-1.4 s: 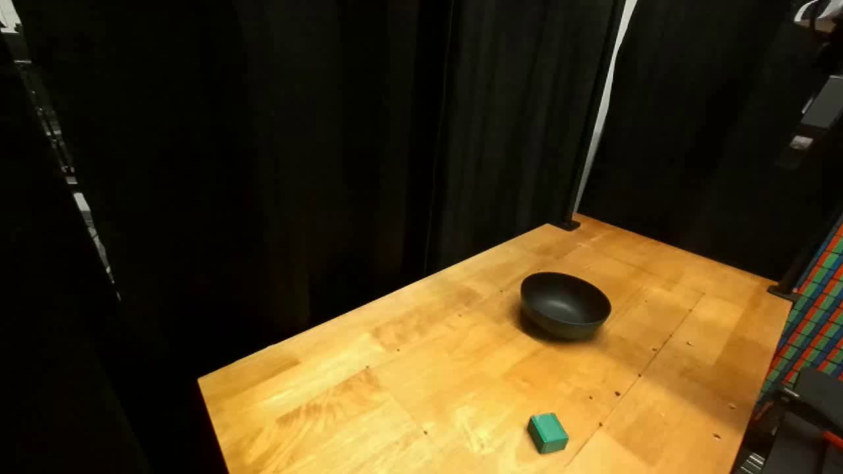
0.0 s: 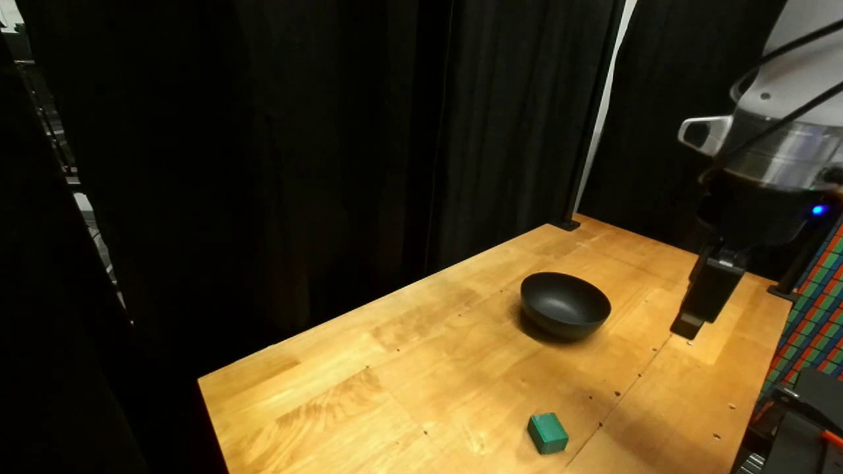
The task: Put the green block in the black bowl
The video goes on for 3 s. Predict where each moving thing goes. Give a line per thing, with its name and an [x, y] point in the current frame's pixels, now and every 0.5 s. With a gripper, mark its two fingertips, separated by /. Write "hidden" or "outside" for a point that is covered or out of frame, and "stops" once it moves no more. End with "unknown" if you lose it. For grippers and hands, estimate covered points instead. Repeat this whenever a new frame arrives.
green block: [548, 433] [548, 433] [548, 434] [549, 435] [549, 437] [554, 400] [561, 337]
robot gripper: [682, 333]/[695, 280] [624, 400]/[646, 346] [581, 441]/[607, 392] [560, 444]/[582, 408] [540, 447]/[558, 423] [535, 408]/[551, 391] [540, 342]/[555, 327]

